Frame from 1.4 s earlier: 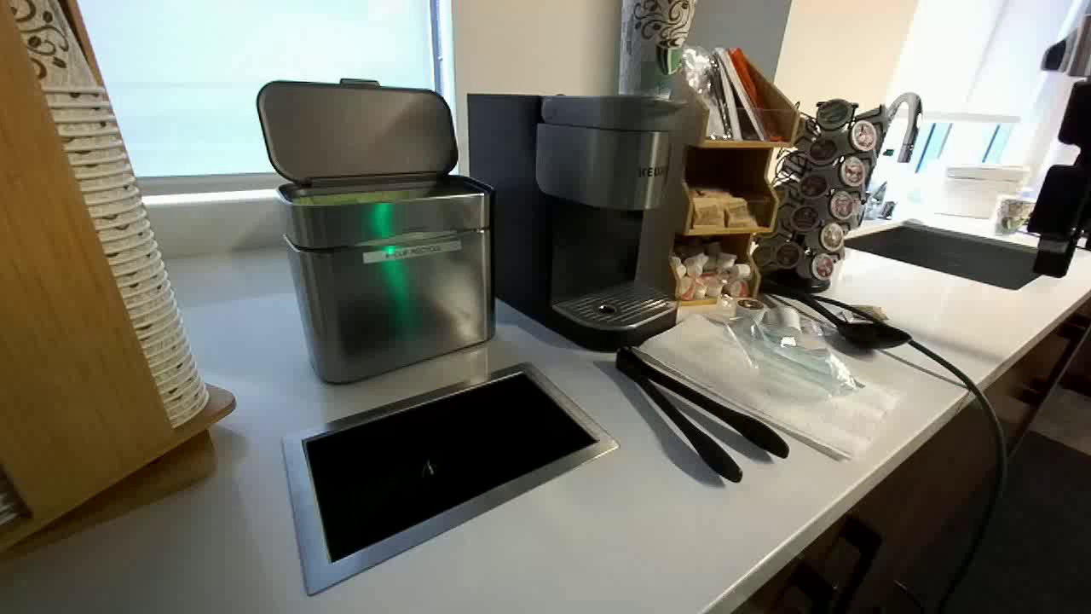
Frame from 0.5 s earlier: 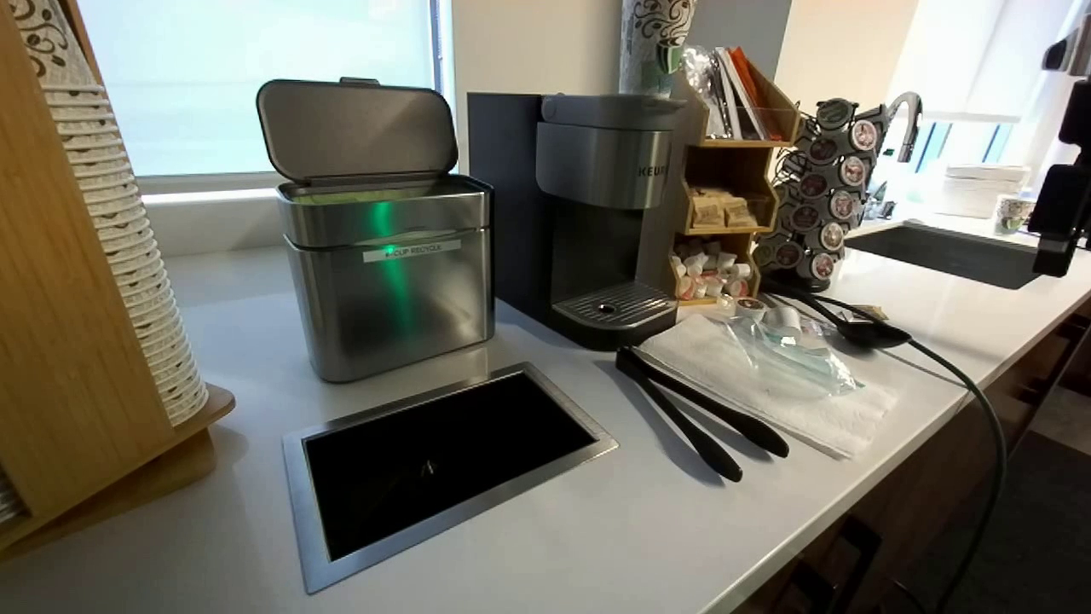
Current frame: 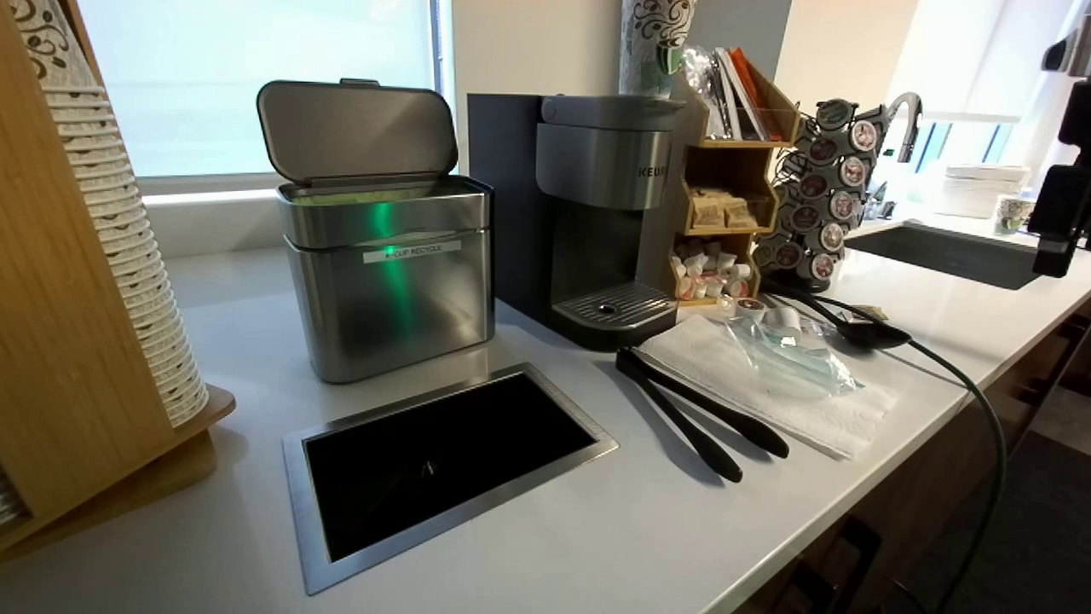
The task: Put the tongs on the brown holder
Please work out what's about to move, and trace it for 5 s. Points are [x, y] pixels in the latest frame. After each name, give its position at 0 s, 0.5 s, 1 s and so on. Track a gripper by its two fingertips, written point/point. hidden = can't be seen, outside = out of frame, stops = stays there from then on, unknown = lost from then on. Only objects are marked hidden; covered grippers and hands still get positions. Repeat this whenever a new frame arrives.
gripper: outside/[1052, 274] [1008, 260]/[955, 281] [976, 273]/[921, 295] [976, 273]/[921, 295] [976, 273]/[921, 295] [953, 290]/[892, 306] [898, 331]/[830, 344] [886, 333]/[822, 347] [797, 378]/[749, 402] [734, 390]/[684, 412] [735, 387]/[684, 409]

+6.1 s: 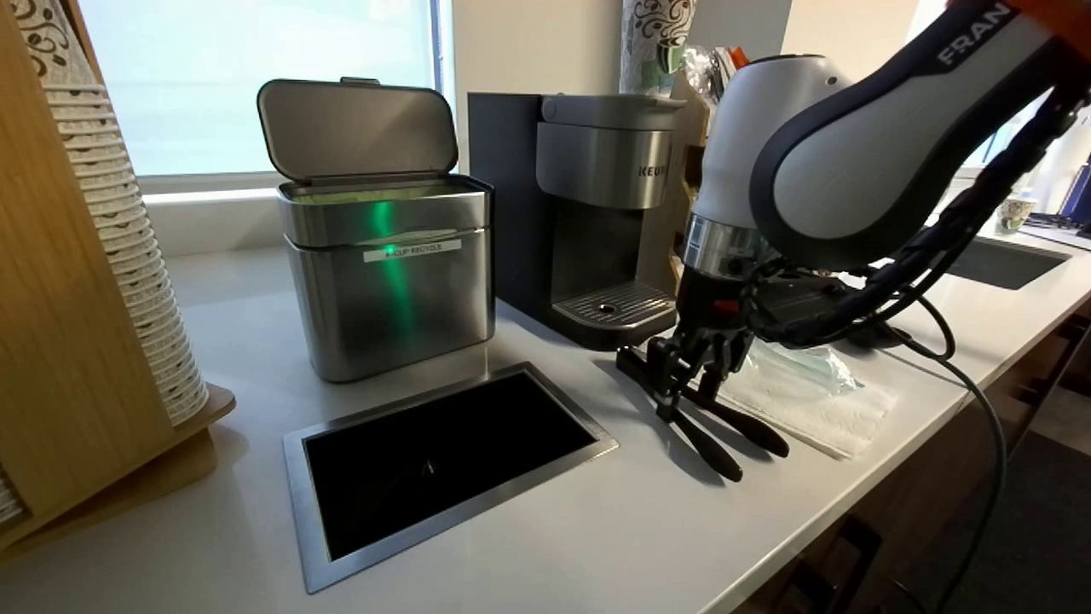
black tongs: [702, 411] [710, 380] [732, 353] [837, 311] [881, 228] [877, 201] [840, 139] [803, 77] [773, 34] [755, 20] [729, 29]
gripper: [702, 403]/[664, 418] [680, 395]/[664, 401] [723, 351]/[709, 354] [833, 318]/[817, 317] [888, 227]/[873, 228] [858, 194]/[844, 195] [800, 130]/[790, 134] [787, 103]/[776, 107] [777, 19]/[765, 22] [761, 8]/[749, 10] [726, 25]/[715, 25]

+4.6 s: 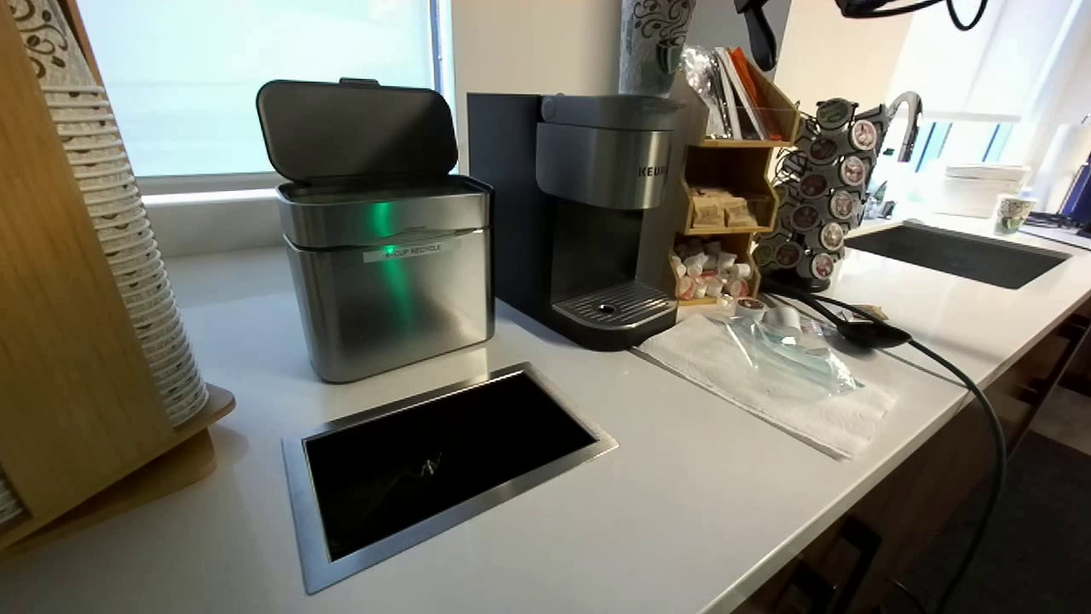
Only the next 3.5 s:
black tongs: [752, 17] [723, 31] [717, 35] [719, 41] [722, 48] [719, 58] [715, 69] [710, 80]
gripper: [751, 6]/[739, 7] [722, 29]/[711, 29] [715, 36]/[704, 35] [720, 31]/[709, 31] [725, 49]/[713, 49] [729, 59]/[711, 59] [754, 50]/[708, 51] outside

